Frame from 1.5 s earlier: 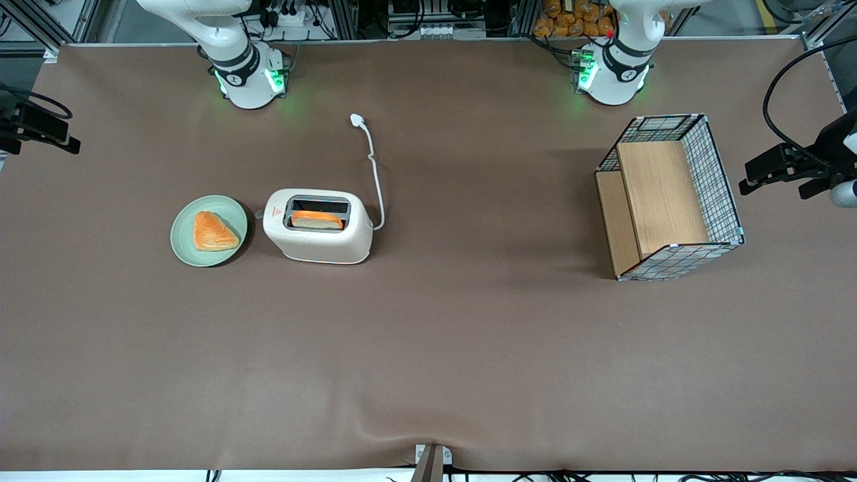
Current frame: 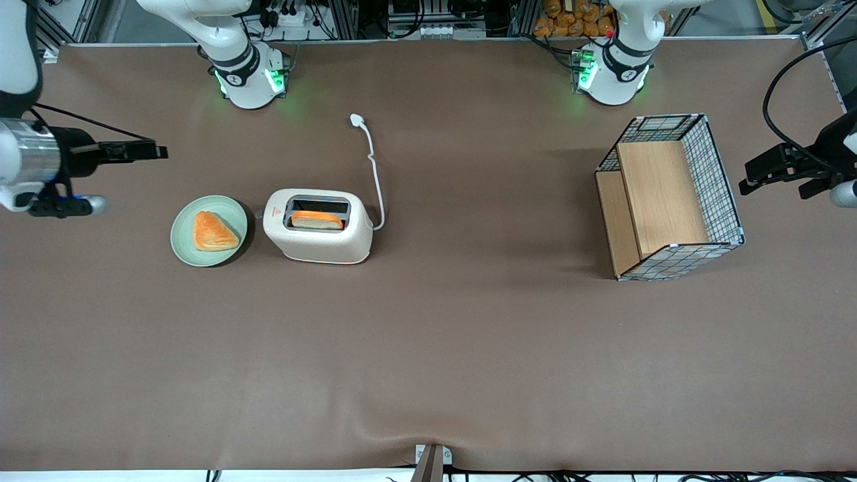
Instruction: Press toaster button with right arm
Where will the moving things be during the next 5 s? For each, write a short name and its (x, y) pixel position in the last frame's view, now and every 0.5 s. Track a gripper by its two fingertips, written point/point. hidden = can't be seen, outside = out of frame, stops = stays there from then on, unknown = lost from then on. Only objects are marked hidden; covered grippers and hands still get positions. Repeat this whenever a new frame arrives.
gripper: (128, 155)/(166, 152) (168, 161)/(201, 159) (199, 169)/(228, 167) (224, 176)/(237, 175) (239, 185)/(239, 185) (249, 199)/(249, 199) (251, 209)/(252, 209) (256, 211)/(257, 211) (260, 208)/(261, 208) (262, 210)/(263, 210) (265, 213)/(266, 213)

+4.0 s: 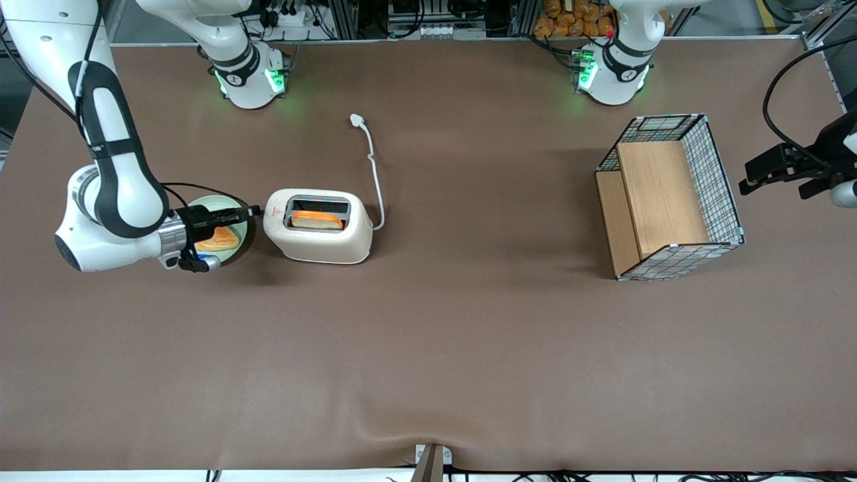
gripper: (259, 208)/(260, 208) (262, 210)/(263, 210) (265, 213)/(266, 213) (267, 216)/(268, 216) (267, 217)/(268, 217) (267, 217)/(268, 217) (262, 225)/(264, 225) (235, 245)/(251, 241) (198, 264)/(225, 256) (133, 237)/(170, 224) (54, 193)/(103, 184)

